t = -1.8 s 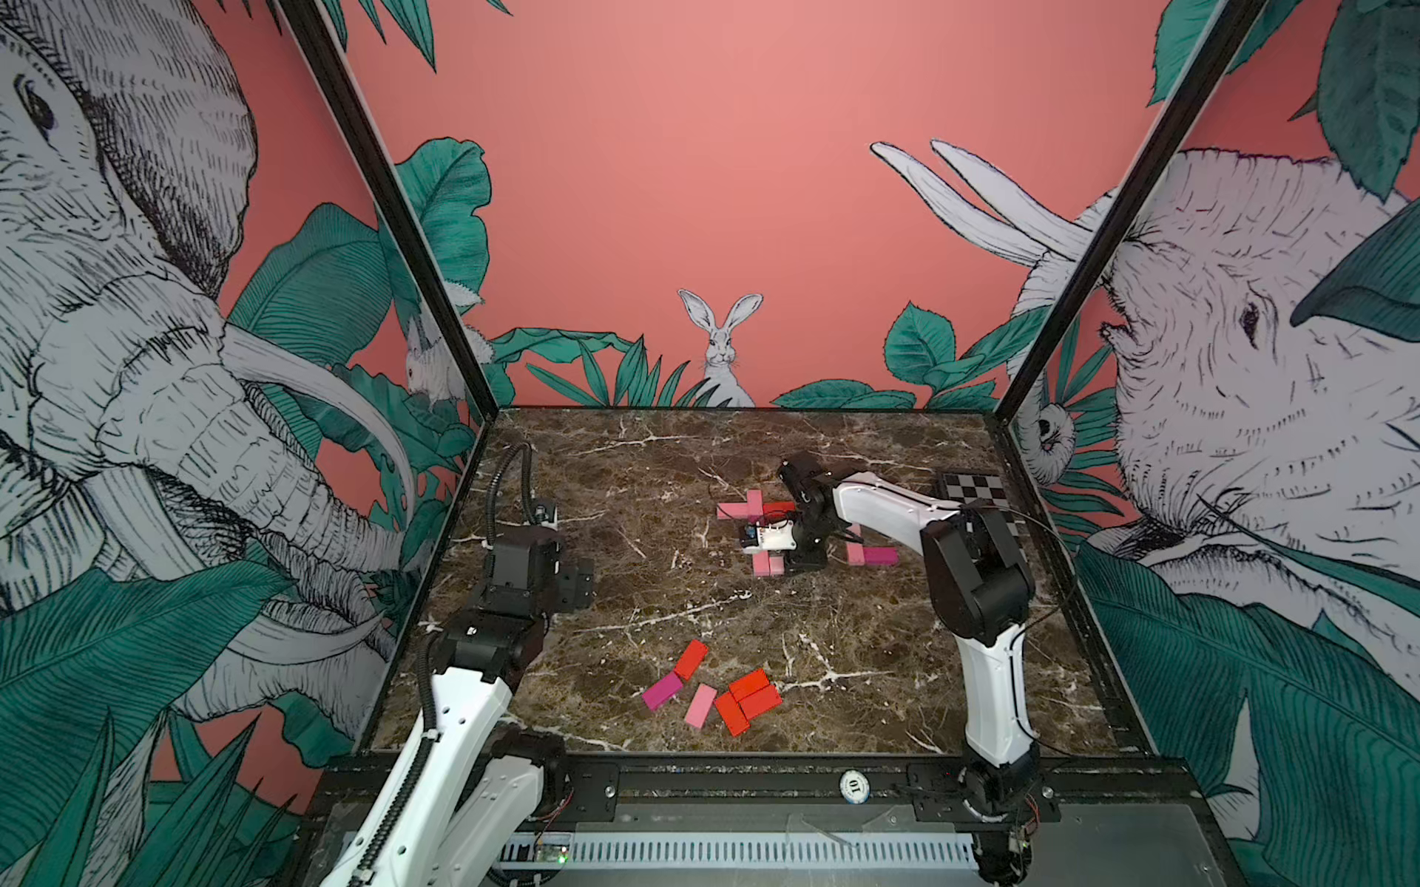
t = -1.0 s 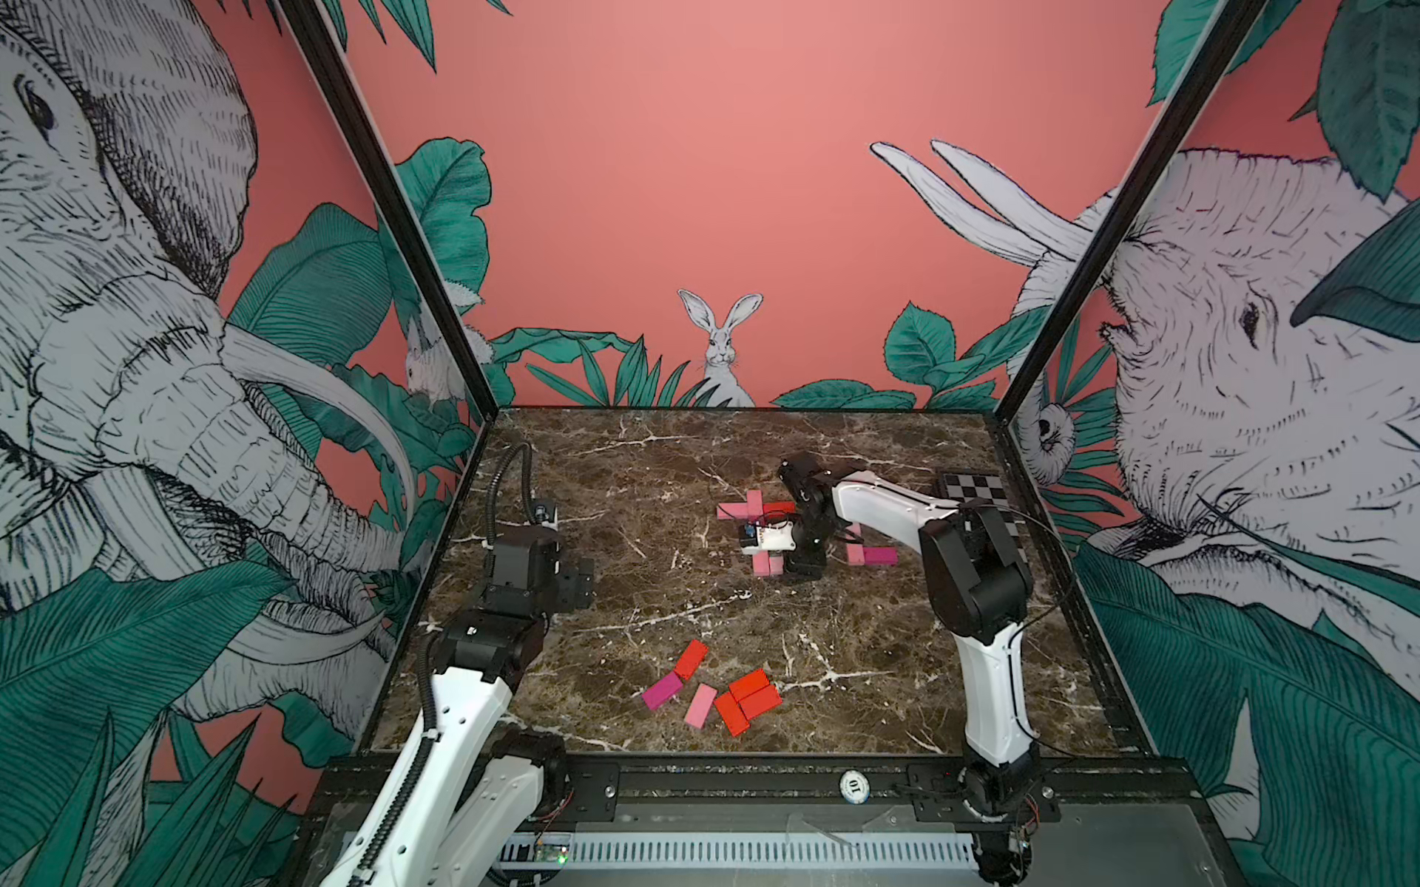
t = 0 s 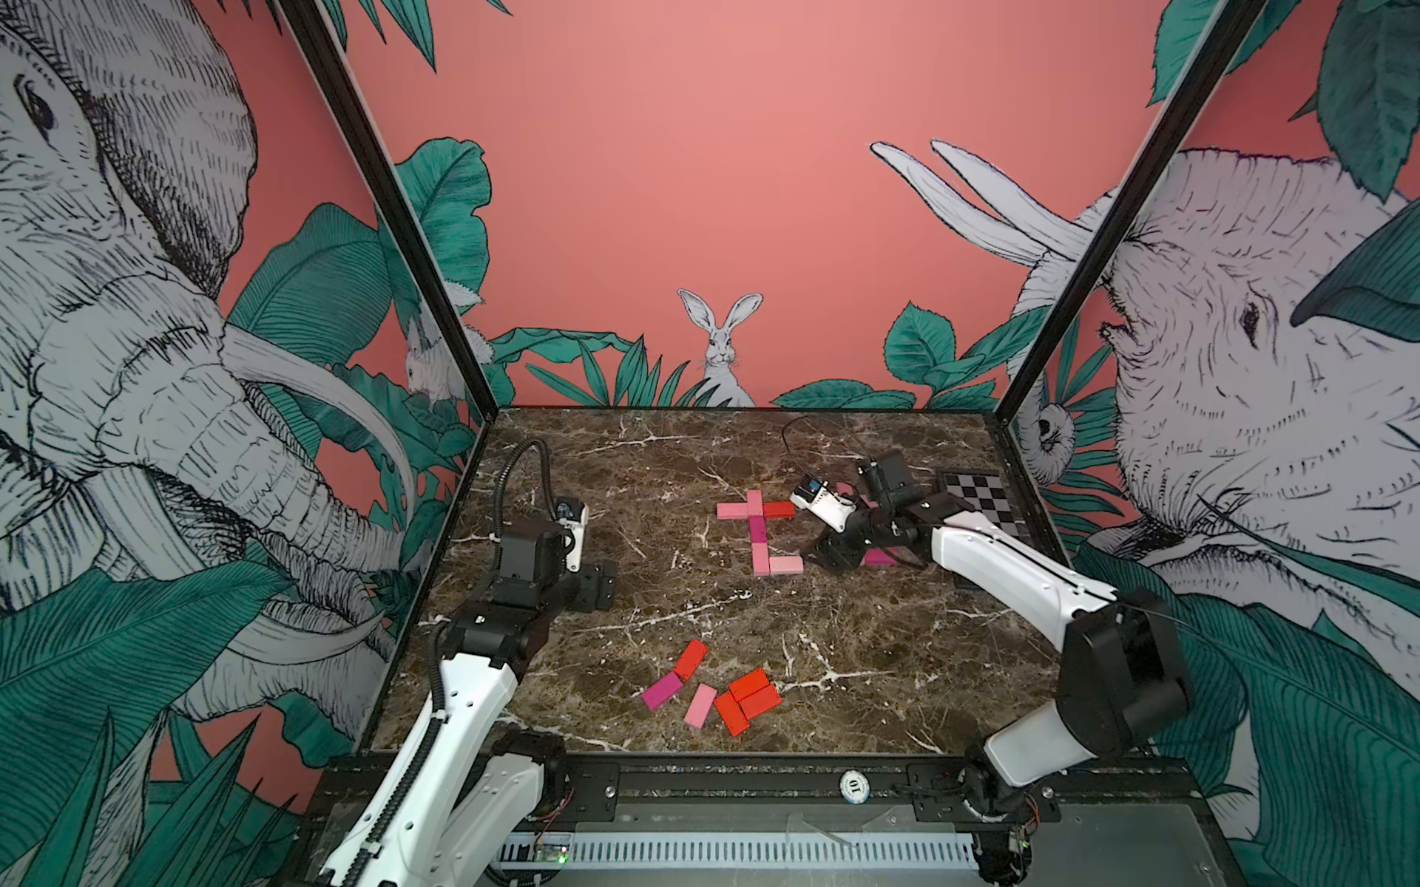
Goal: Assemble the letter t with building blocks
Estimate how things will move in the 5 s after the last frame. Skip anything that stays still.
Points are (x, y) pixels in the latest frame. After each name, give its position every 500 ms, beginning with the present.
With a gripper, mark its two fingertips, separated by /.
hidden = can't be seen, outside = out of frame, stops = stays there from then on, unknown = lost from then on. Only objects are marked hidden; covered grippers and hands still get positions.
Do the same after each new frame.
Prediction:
red block: (690, 659) (690, 659) hidden hidden hidden (661, 621) (647, 555) (638, 521) stops
left gripper: (583, 590)/(610, 594) (628, 608)/(654, 619) (670, 650)/(697, 663) (677, 652)/(703, 667) (682, 650)/(703, 664) (660, 620)/(680, 629) (639, 548)/(658, 555) (629, 516)/(648, 520) stops
right gripper: (825, 546)/(812, 561) (865, 561)/(848, 572) (867, 561)/(850, 568) (867, 554)/(847, 561) (862, 551)/(842, 557) (863, 552)/(843, 558) stops

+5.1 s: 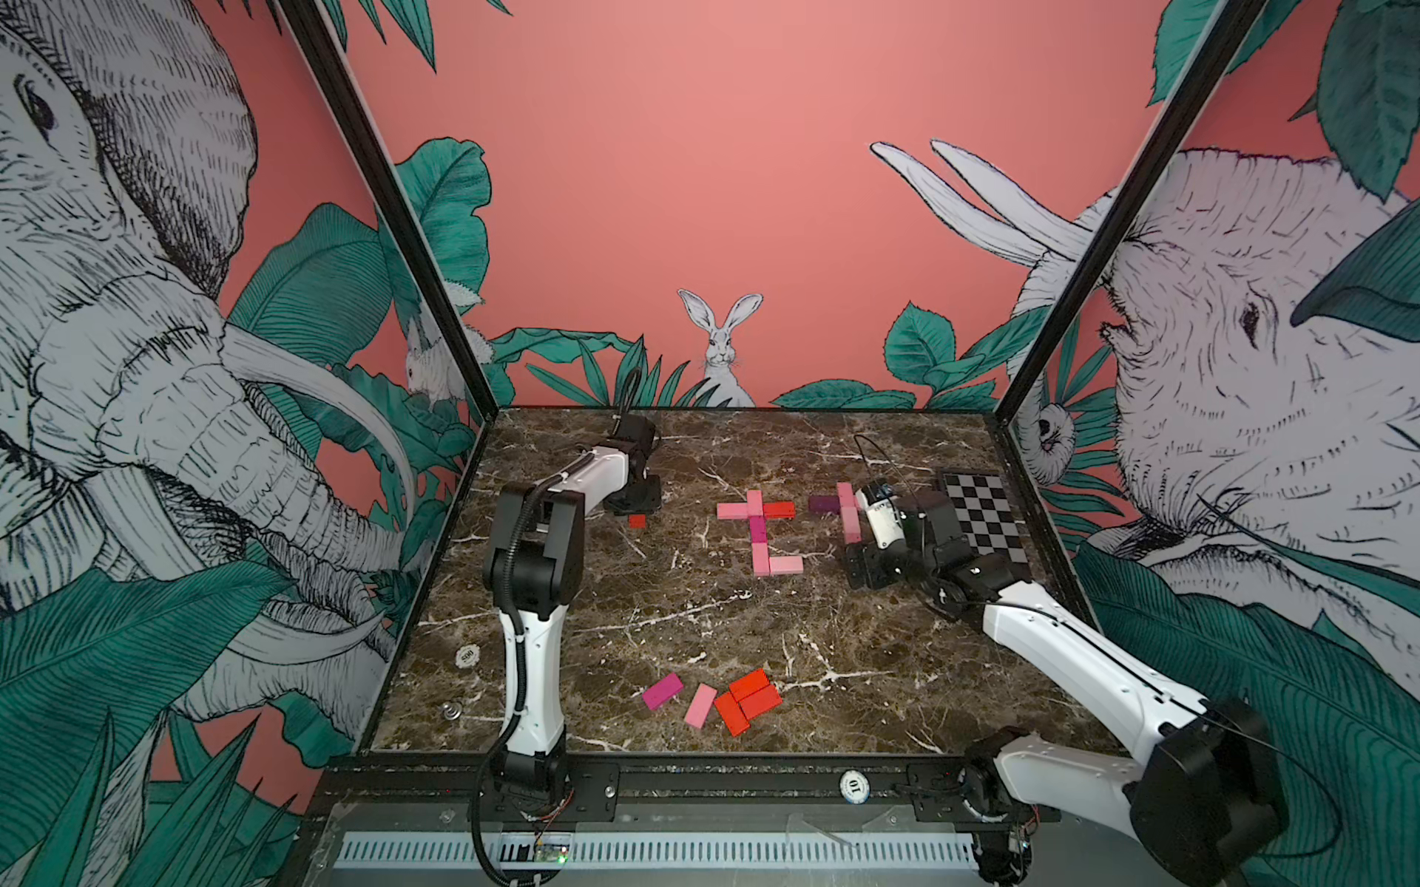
left gripper: (628, 512)/(646, 512) (630, 512)/(648, 512) (630, 512)/(648, 512) (628, 512)/(654, 514) (625, 509)/(649, 518) (645, 566)/(661, 586) (660, 635)/(669, 659) (660, 673)/(669, 698) (657, 679)/(666, 700) (655, 677)/(664, 697) (629, 633)/(636, 650)

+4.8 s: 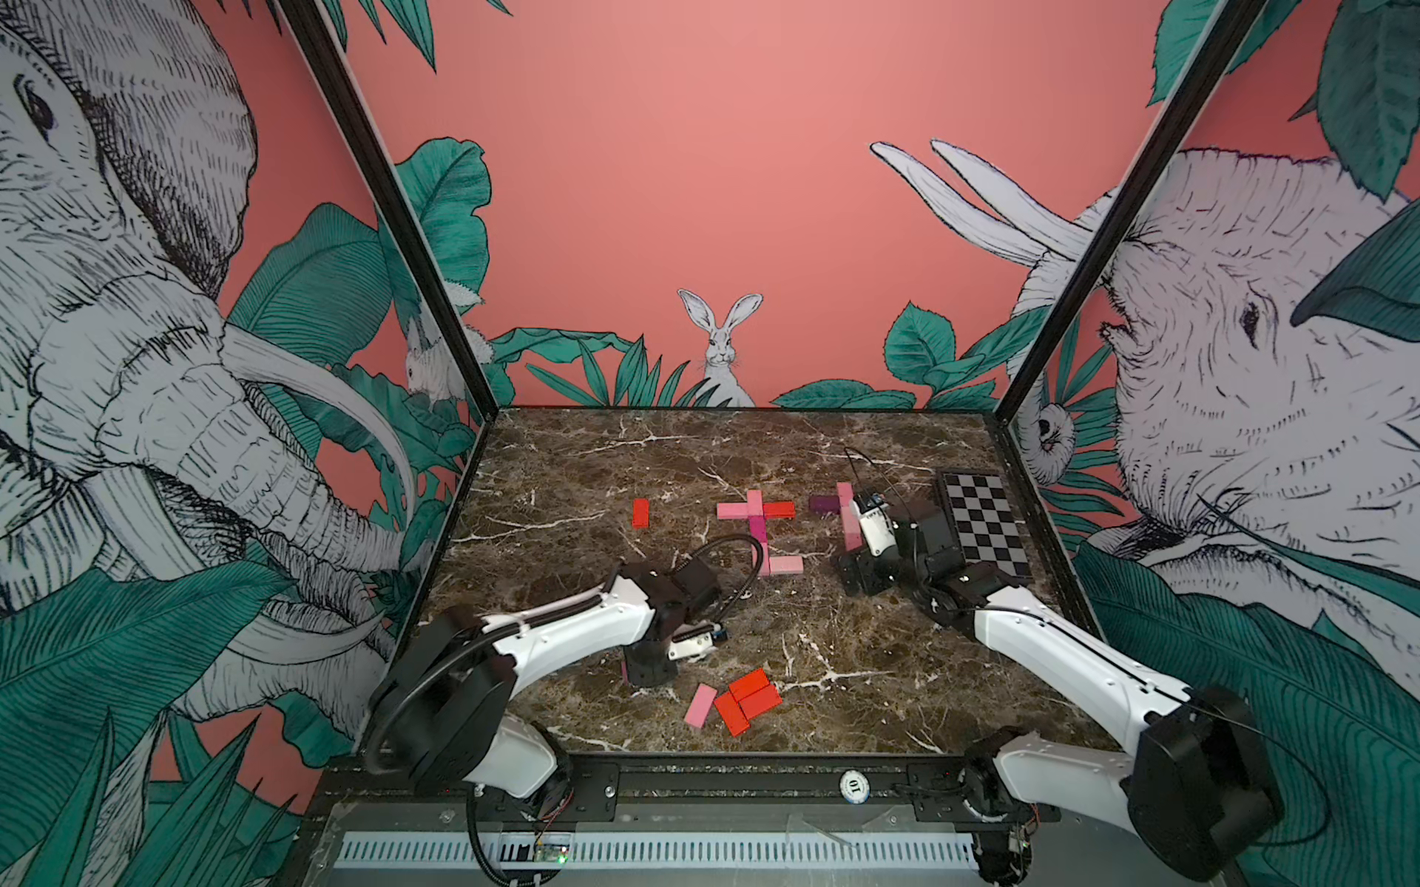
left gripper: (641, 661)/(648, 679) (605, 577)/(611, 593) (588, 522)/(592, 538) (590, 509)/(591, 525) (595, 511)/(595, 527) stops

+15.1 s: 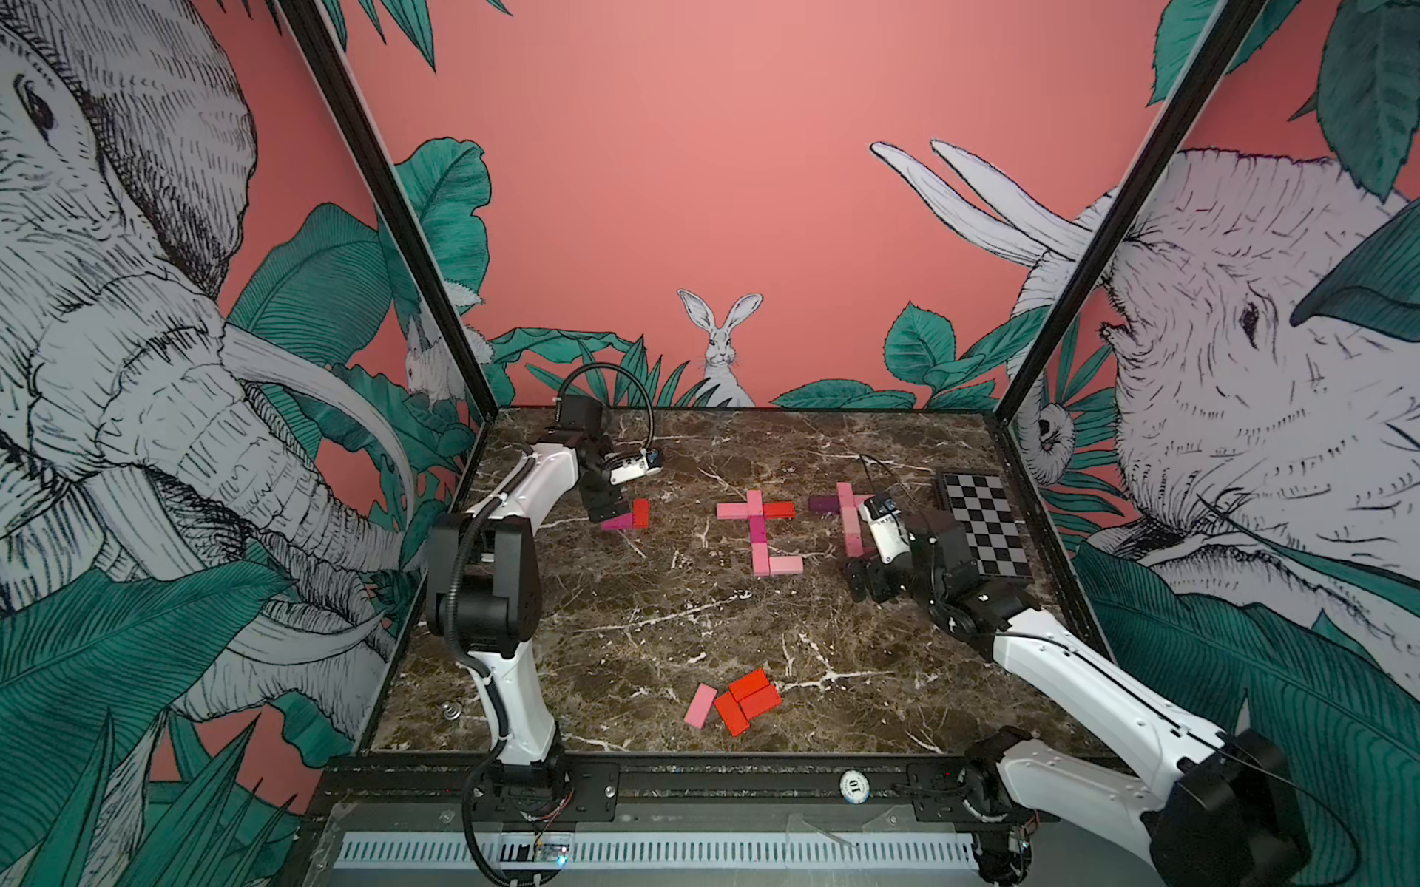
light pink block: (701, 705) (701, 705) (701, 705) (701, 705) (701, 705) hidden hidden hidden (697, 581) (693, 526) (690, 510)
left gripper: (606, 495)/(612, 517) (596, 477)/(614, 489) (658, 608)/(683, 619) (685, 685)/(713, 696) (688, 700)/(717, 709) (683, 701)/(711, 711) (684, 700)/(708, 710) (689, 699)/(710, 708) (686, 604)/(706, 613) (684, 530)/(700, 524) (682, 511)/(699, 511)

